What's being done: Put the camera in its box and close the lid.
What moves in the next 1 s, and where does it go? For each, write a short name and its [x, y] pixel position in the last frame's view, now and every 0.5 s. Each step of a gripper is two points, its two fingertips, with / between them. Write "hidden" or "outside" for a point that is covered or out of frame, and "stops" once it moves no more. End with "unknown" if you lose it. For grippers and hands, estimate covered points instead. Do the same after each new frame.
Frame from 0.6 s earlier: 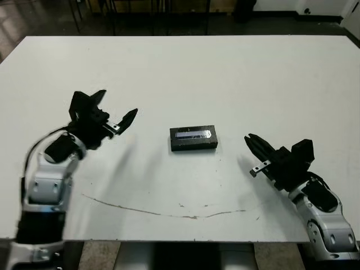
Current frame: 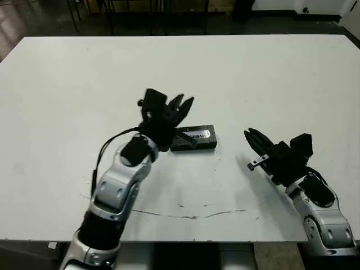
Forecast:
left gripper: [183, 94]/[193, 97] [183, 121]/[190, 123] [164, 122]/[170, 124]

